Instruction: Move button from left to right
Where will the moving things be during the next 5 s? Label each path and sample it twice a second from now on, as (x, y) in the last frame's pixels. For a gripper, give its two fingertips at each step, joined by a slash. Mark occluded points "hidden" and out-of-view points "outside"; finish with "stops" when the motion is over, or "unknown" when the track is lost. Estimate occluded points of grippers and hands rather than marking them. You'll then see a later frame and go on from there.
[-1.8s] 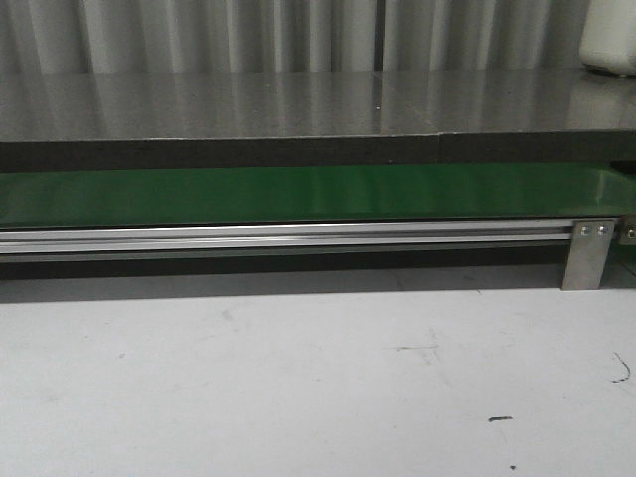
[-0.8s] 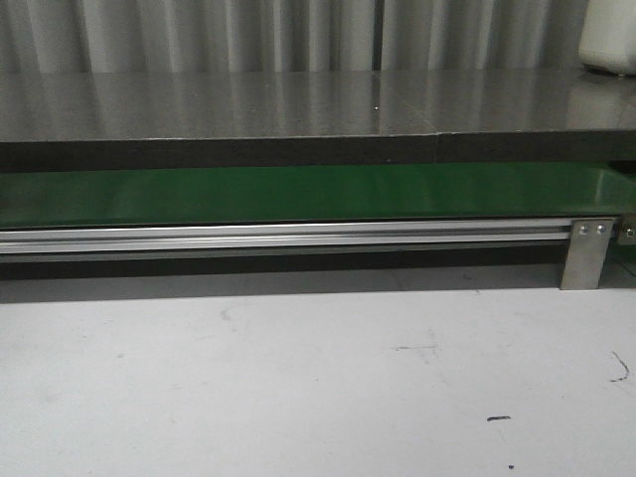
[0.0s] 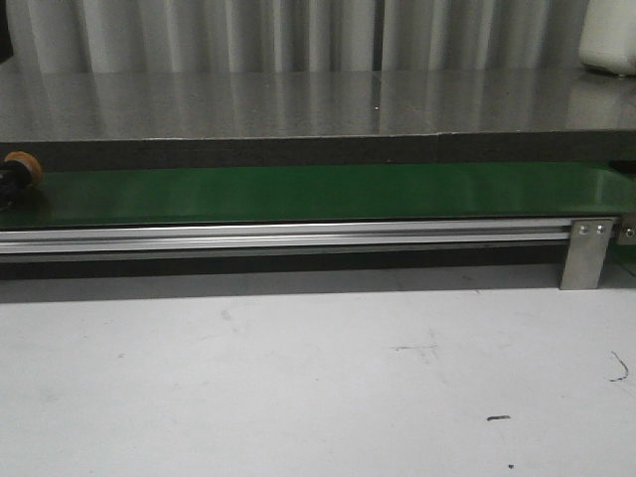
black push button with orange cap: (6, 182) (44, 183) (89, 182) (133, 181) (180, 180) (225, 180) (268, 179) (310, 178) (353, 176) (395, 175) (438, 174)

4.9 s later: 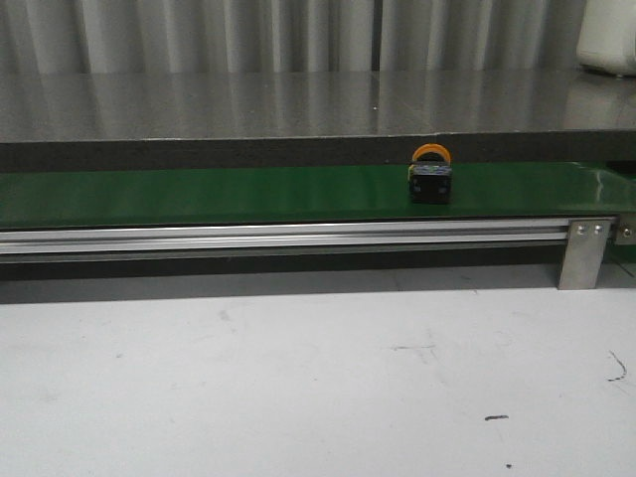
black push button with orange cap: (430, 174) (473, 172) (515, 170) (535, 165) hidden hidden hidden hidden hidden hidden hidden
right gripper: outside (514, 105)/(607, 115) (497, 143)/(580, 151) (502, 171)/(558, 174) outside outside outside outside outside outside outside

